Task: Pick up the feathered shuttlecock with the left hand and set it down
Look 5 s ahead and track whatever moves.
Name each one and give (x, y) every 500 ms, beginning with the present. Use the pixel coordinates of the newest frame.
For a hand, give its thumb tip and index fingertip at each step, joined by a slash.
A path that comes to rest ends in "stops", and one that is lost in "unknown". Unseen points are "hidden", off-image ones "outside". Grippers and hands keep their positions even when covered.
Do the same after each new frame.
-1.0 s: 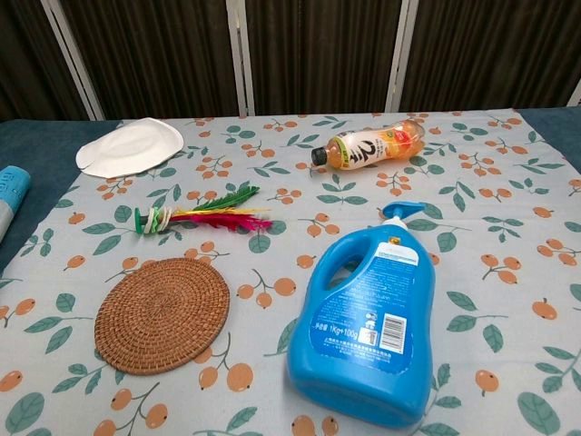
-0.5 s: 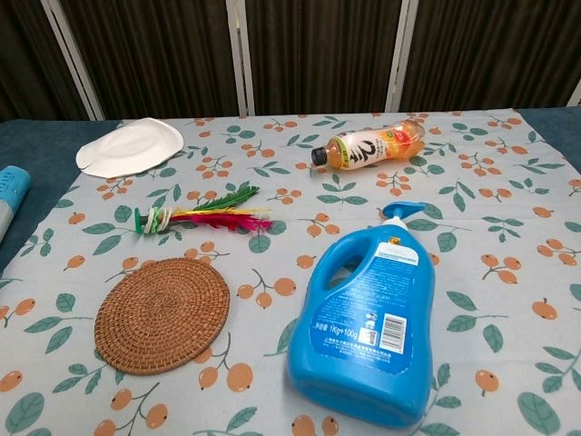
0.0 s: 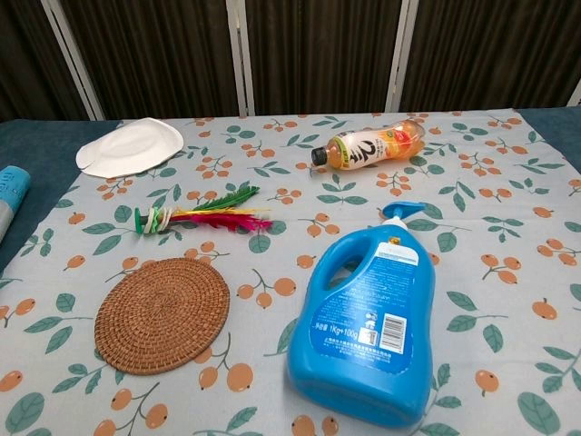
feathered shuttlecock: (203, 214) (203, 214) (203, 214) (203, 214) (204, 214) (206, 214) (219, 202) (245, 170) (203, 164) (185, 161) (181, 165)
left robot hand: outside (99, 189)/(112, 160) (184, 204)/(190, 192) (224, 217)/(229, 205) (245, 222)/(249, 212) (252, 219)/(254, 211) (259, 199)/(260, 191) (249, 148)/(253, 129) (193, 137)/(198, 112) (160, 135)/(167, 106) (147, 144)/(154, 111)

